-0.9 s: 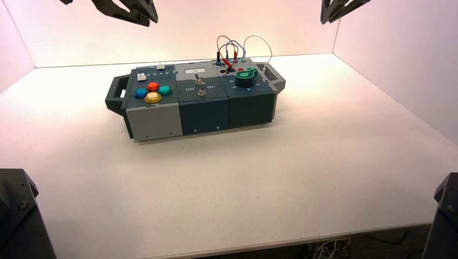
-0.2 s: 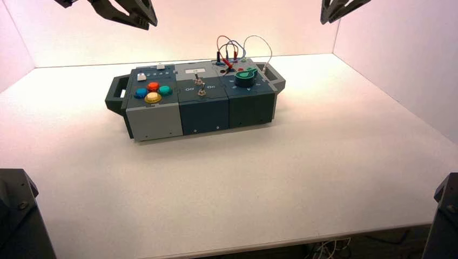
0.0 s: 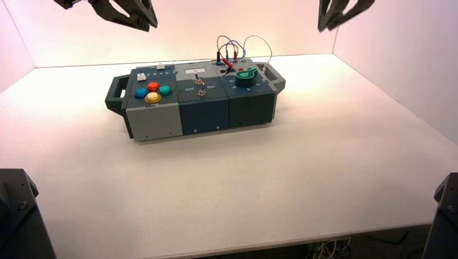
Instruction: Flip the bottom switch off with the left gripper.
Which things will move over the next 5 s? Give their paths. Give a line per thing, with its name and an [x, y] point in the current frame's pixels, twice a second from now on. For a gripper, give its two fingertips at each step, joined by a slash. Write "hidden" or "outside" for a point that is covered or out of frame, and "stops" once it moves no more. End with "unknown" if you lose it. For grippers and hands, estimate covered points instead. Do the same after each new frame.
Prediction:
left gripper: [148, 31]/[157, 27] [148, 33]/[157, 29] [157, 39]/[165, 36] [171, 49]/[178, 47] [185, 59]/[190, 57] [199, 73]/[203, 72] [209, 85]/[211, 83] [211, 90]/[214, 88] [210, 91]/[213, 90] [207, 90]/[210, 89] [205, 64]/[208, 63]
right gripper: [320, 31]/[329, 30] [306, 49]/[315, 47] [284, 69]/[293, 67] [280, 73]/[289, 71] [276, 77]/[285, 75] [273, 80]/[282, 78] stops

